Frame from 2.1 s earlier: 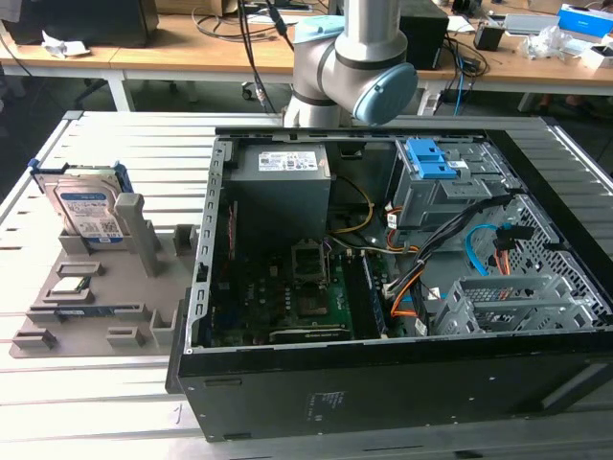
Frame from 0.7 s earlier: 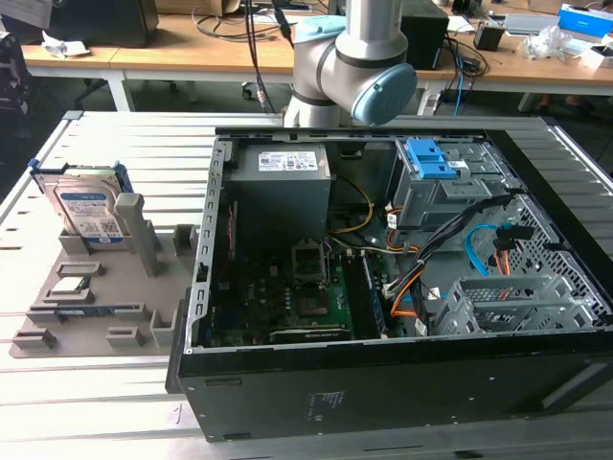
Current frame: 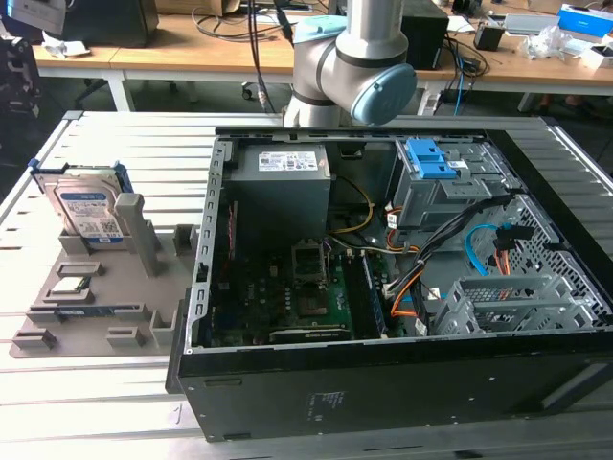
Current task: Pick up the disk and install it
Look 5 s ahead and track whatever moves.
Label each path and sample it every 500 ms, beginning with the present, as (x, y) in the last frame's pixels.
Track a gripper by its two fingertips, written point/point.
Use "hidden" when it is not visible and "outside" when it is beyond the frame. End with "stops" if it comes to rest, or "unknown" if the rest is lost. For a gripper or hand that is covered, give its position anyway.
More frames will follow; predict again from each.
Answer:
gripper: (52, 165)/(34, 189) (56, 165)/(37, 190) (59, 166)/(41, 191) (62, 167)/(44, 192) (65, 169)/(48, 193) (68, 171)/(51, 195) (73, 178)/(56, 201) (83, 176)/(68, 198) (85, 180)/(72, 202) (86, 182)/(75, 204) (89, 185)/(79, 207)

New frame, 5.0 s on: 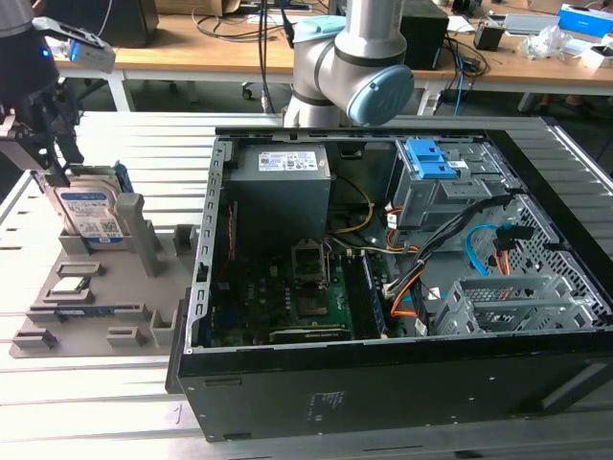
gripper: (89, 185)/(79, 207) (93, 192)/(84, 214) (96, 197)/(87, 220) (97, 200)/(88, 222) (99, 203)/(90, 224) (100, 202)/(91, 224) (100, 201)/(91, 224) (100, 201)/(91, 224) (100, 202)/(91, 223) stops

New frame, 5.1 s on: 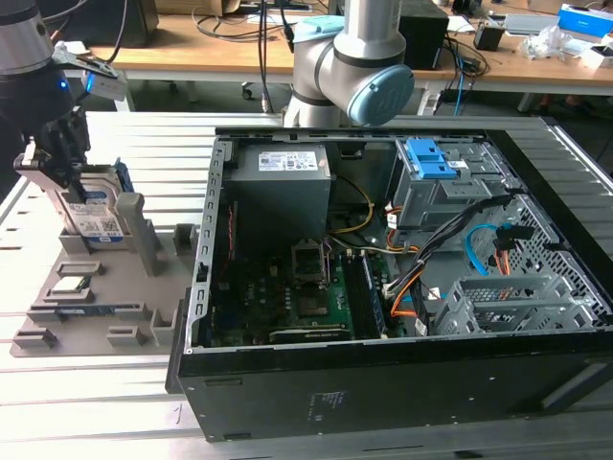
hard disk in blue caddy: (90, 205) (90, 205) (90, 204) (89, 202) (88, 201) (85, 195) (82, 187) (77, 180) (74, 173) (70, 167) (66, 160)
gripper: (99, 206)/(93, 220) (99, 206)/(93, 220) (99, 206)/(93, 220) (98, 206)/(93, 219) (96, 202)/(91, 215) (92, 194)/(87, 207) (89, 187)/(83, 200) (86, 180)/(79, 193) (81, 171)/(75, 184) (78, 165)/(71, 178) (75, 158)/(68, 172)

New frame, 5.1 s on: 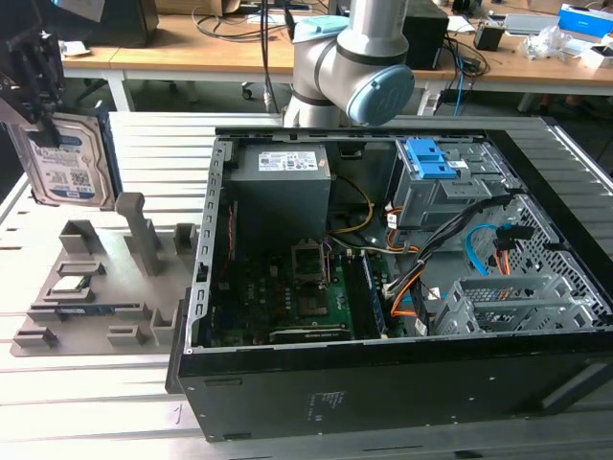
hard disk in blue caddy: (65, 158) (60, 149) (57, 140) (54, 133) (52, 127) (50, 120) (44, 108) (38, 97) (33, 85) (22, 61) (13, 40)
gripper: (74, 157)/(67, 170) (68, 145)/(61, 158) (64, 137)/(57, 150) (61, 131)/(53, 144) (58, 123)/(49, 136) (55, 117)/(47, 130) (50, 107)/(41, 120) (44, 95)/(35, 108) (37, 81)/(27, 93) (24, 54)/(13, 66) (13, 34)/(2, 45)

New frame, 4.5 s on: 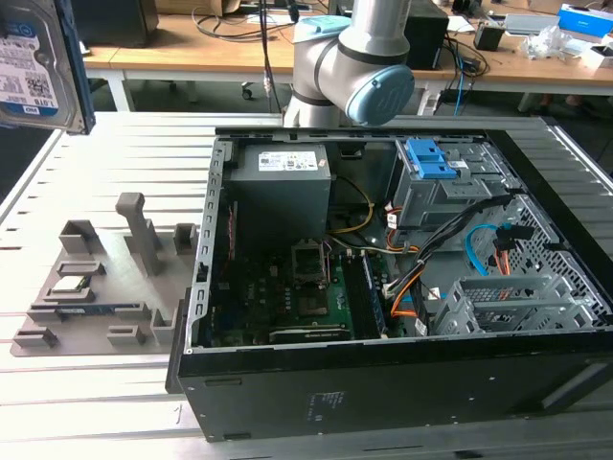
hard disk in blue caddy: (22, 61) (13, 40) (7, 26) (2, 17) (2, 17) (2, 17) (9, 17) (20, 16) (45, 17) (70, 17) (106, 18)
gripper: (24, 54)/(13, 66) (13, 34)/(2, 45) (6, 19)/outside (2, 12)/outside (2, 11)/outside (2, 11)/outside (8, 11)/outside (25, 10)/(13, 21) (44, 10)/(33, 20) (78, 9)/(69, 19) (117, 8)/(110, 18)

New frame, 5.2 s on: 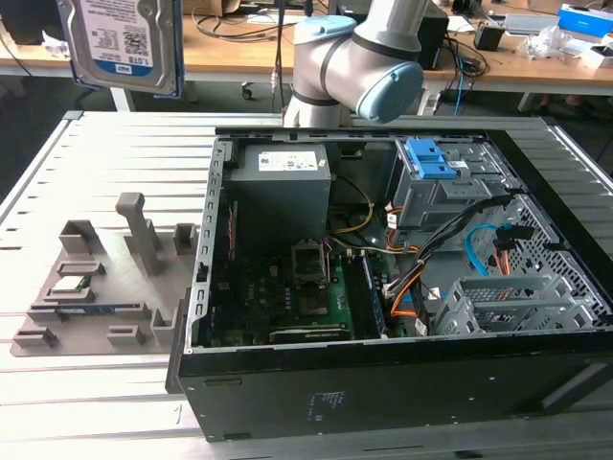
hard disk in blue caddy: (120, 18) (145, 18) (180, 19) (208, 20) (230, 20) (250, 21) (271, 21) (295, 21) (321, 22) (347, 23) (371, 23)
gripper: (125, 7)/(119, 18) (148, 7)/(143, 17) (180, 6)/(176, 16) (207, 5)/(204, 15) (229, 5)/(228, 14) (252, 4)/(251, 14) (269, 4)/(270, 13) (293, 3)/(294, 13) (317, 3)/(320, 12) (348, 2)/(353, 11) (368, 2)/(373, 11)

